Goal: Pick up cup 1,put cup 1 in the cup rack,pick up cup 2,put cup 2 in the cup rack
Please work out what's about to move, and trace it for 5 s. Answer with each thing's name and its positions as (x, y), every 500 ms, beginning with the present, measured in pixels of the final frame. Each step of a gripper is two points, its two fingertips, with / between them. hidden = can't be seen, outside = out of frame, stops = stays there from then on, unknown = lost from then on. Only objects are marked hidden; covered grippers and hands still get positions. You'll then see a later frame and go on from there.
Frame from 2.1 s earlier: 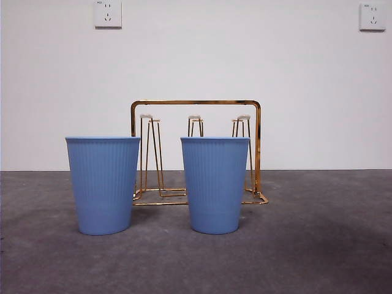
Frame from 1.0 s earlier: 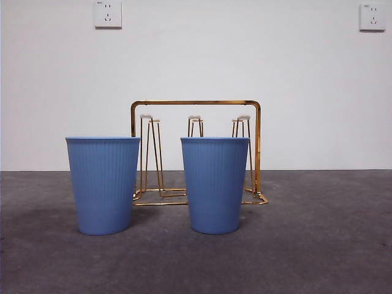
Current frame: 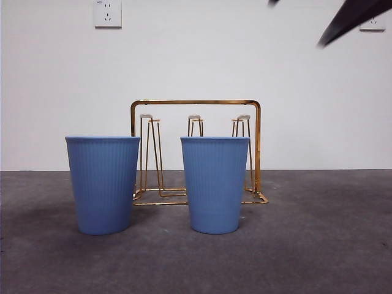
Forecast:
blue ribbed cup: (215, 183) (215, 183) (215, 182) (222, 137) (246, 0) hidden hidden hidden hidden hidden hidden
right black gripper: (271, 5)/(320, 46) (225, 141)/(266, 148) (226, 153)/(247, 157) (244, 156)/(248, 157) outside outside outside outside outside outside outside

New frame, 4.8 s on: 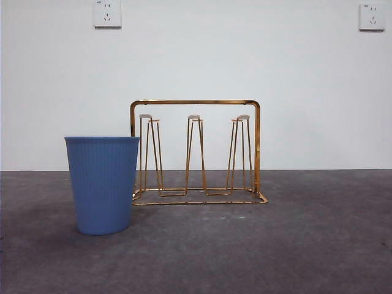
blue ribbed cup: hidden hidden hidden (255, 6) (245, 32) (256, 58) (242, 76) (244, 90) (246, 121) (248, 143) (250, 149)
left black gripper: outside outside outside outside (221, 26)/(262, 15) (234, 47)/(273, 40) (222, 63)/(258, 59) (224, 77)/(261, 74) (227, 109)/(264, 107) (229, 131)/(265, 129) (230, 137)/(266, 133)

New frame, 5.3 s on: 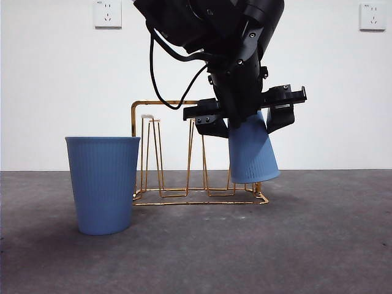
blue ribbed cup: (103, 183) (103, 183) (103, 183) (103, 183) (103, 183) (103, 183) (103, 183) (98, 170) hidden hidden hidden
left black gripper: (232, 138)/(268, 132) (237, 185)/(288, 181) (270, 147)/(341, 133) (300, 91)/(387, 65) outside outside outside outside outside outside outside
right black gripper: outside outside outside outside outside (127, 109)/(175, 135) (119, 153)/(158, 169) (134, 158)/(138, 160) outside outside outside

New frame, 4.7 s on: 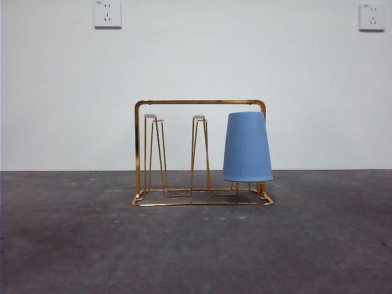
blue ribbed cup: hidden hidden hidden hidden hidden hidden hidden (142, 9) (136, 28) (150, 61) (151, 80)
left black gripper: outside outside outside outside outside outside outside outside (110, 15)/(156, 10) (128, 49)/(172, 47) (131, 68)/(173, 66)

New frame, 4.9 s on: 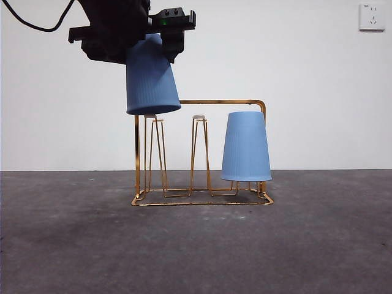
blue ribbed cup: (151, 77) (151, 105) (152, 131) (154, 148) (151, 148) stops
left black gripper: (131, 64)/(173, 62) (132, 92)/(173, 91) (134, 117)/(174, 118) (136, 133)/(175, 134) (126, 172)/(175, 171) (112, 172)/(174, 161) outside outside outside outside outside

